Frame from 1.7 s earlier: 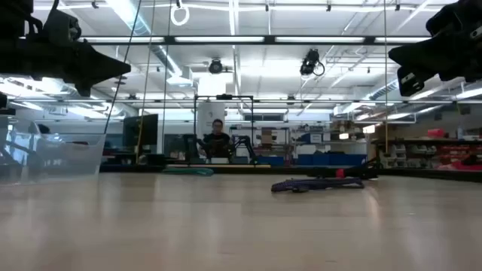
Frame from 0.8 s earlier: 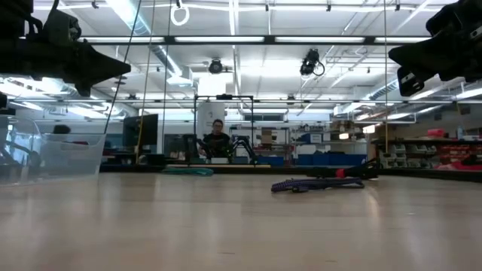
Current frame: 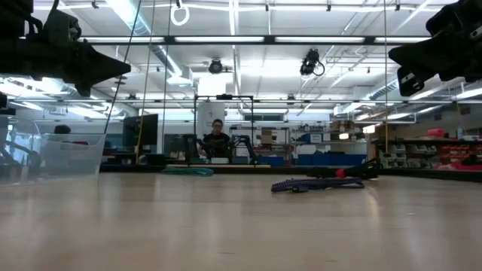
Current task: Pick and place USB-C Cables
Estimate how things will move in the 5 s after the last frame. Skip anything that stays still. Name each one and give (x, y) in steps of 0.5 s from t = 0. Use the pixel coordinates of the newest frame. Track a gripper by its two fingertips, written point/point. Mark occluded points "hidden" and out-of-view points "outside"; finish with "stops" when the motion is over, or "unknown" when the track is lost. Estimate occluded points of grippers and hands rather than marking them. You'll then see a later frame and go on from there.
robot's left gripper: (131, 70)/(131, 69) (131, 70)/(131, 69) (131, 70)/(131, 70) (131, 66)/(131, 65) (129, 44)/(129, 43) outside (144, 19)/(148, 8) (146, 31)/(152, 19) (146, 42)/(153, 29) (147, 45)/(153, 29) (147, 46)/(149, 23)
robot's right gripper: (389, 55)/(388, 56) (389, 55)/(388, 56) (389, 55)/(388, 56) (390, 47)/(389, 48) (389, 23)/(388, 24) outside outside (325, 29)/(329, 30) (338, 114)/(341, 112) (355, 157)/(358, 153) (354, 178)/(357, 175)

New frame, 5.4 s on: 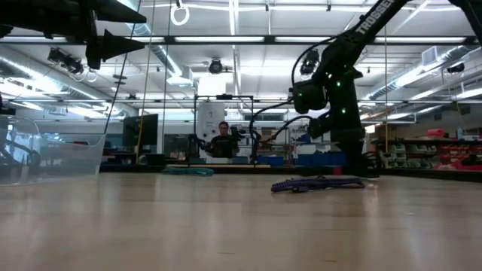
black cable bundle with red strap: (340, 169) (272, 97) (217, 22) (199, 21) (185, 25) (185, 25) (186, 27) (184, 27) (171, 47) (121, 74) (69, 102)
robot's left gripper: (146, 45)/(148, 21) (145, 47)/(148, 25) (149, 32)/(146, 7) (164, 23)/(160, 3) (175, 11)/outside (182, 14)/outside (183, 12)/(183, 8) (183, 13)/(183, 11) (180, 44)/(181, 42) (146, 37)/(147, 36) (82, 99)/(85, 98)
robot's right gripper: (354, 171)/(354, 171) (280, 107)/(279, 107) (210, 24)/(211, 25) (183, 37)/(184, 38) (181, 35)/(182, 36) (181, 35)/(181, 36) (181, 36)/(183, 39) (180, 35)/(183, 39) (189, 37)/(199, 41) (225, 76)/(233, 74) (248, 101)/(254, 99)

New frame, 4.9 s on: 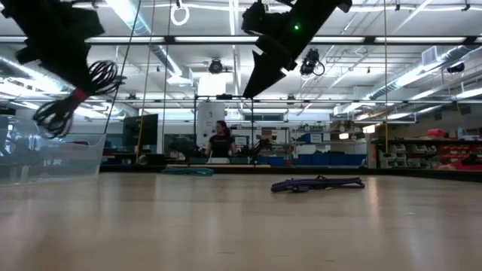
black cable bundle with red strap: (78, 98) (64, 123) (62, 147) (62, 151) (62, 151) (38, 157) (36, 169) stops
robot's left gripper: (90, 94)/(92, 93) (64, 109)/(68, 108) (66, 112)/(76, 114) (127, 82)/(136, 84) (135, 113)/(142, 120) (94, 129)/(99, 135) (127, 92)/(134, 96) (160, 95)/(163, 101) (181, 88)/(183, 92) stops
robot's right gripper: (246, 98)/(252, 96) (254, 111)/(259, 107) (254, 111)/(259, 107) (252, 109)/(257, 106) (251, 109)/(257, 106) (252, 109)/(257, 106) (252, 110)/(257, 106) (278, 124)/(274, 125) (350, 155)/(318, 152) (344, 178)/(321, 172) (341, 187)/(325, 182)

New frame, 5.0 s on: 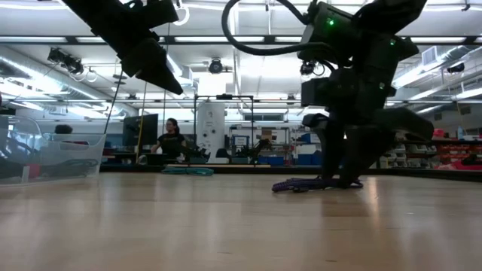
purple braided cable bundle: (318, 184) (275, 149) (229, 95) (218, 75) (217, 71) (219, 73) (223, 83) (214, 68) (207, 56) (207, 58) (210, 59)
robot's left gripper: (181, 88)/(183, 92) (182, 87)/(184, 91) (198, 69)/(201, 72) (203, 64)/(207, 65) (207, 59)/(207, 59) (210, 49)/(210, 49) (196, 52)/(201, 55) (194, 58)/(201, 62) (200, 48)/(209, 50) (208, 43)/(213, 42) (204, 51)/(208, 52)
robot's right gripper: (341, 187)/(325, 182) (298, 159)/(297, 159) (233, 86)/(233, 86) (229, 82)/(229, 82) (227, 80)/(227, 80) (230, 83)/(230, 83) (239, 95)/(239, 95) (227, 78)/(227, 77) (222, 68)/(222, 68) stops

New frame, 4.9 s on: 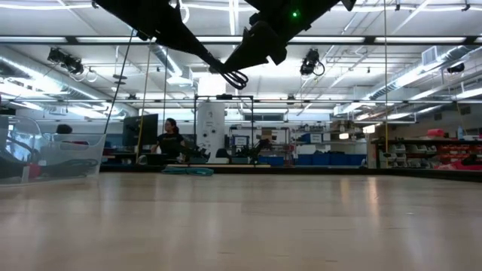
purple braided cable bundle: (210, 59) (210, 58) (201, 63) (149, 76) (101, 100) (71, 128) (42, 155) (36, 161) stops
robot's left gripper: (204, 52)/(207, 52) (205, 53)/(206, 53) (202, 51)/(203, 51) (142, 79)/(143, 79) (86, 81)/(88, 82) (63, 91)/(66, 92) (47, 104)/(61, 110) (125, 63)/(130, 66) (30, 69)/outside outside outside
robot's right gripper: (223, 71)/(223, 70) (223, 71)/(223, 71) (224, 74)/(225, 71) (242, 102)/(243, 95) (245, 124)/(247, 119) (241, 120)/(245, 115) (234, 113)/(238, 109) (251, 121)/(248, 127) (402, 147)/(369, 164) outside/(439, 167) outside

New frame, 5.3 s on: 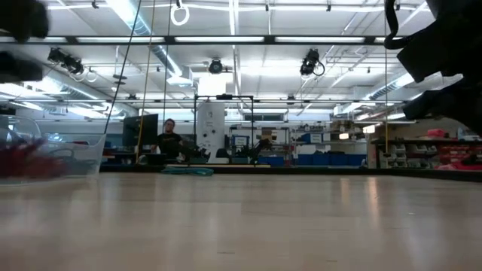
red cable bundle: (17, 162) (43, 78) (36, 87) (39, 130) (47, 145) (47, 145) (47, 145) (46, 146) (40, 152) (35, 157) (32, 160)
robot's left gripper: outside (27, 75)/(25, 75) (14, 95)/(15, 96) (37, 135)/(40, 136) (36, 133)/(47, 139) (57, 132)/(65, 138) (34, 135)/(39, 138) (6, 135)/(6, 135) (48, 134)/(54, 138) (63, 136)/(74, 141) (46, 160)/(47, 161)
robot's right gripper: outside outside outside outside outside outside outside outside/(478, 170) outside/(478, 169) outside outside

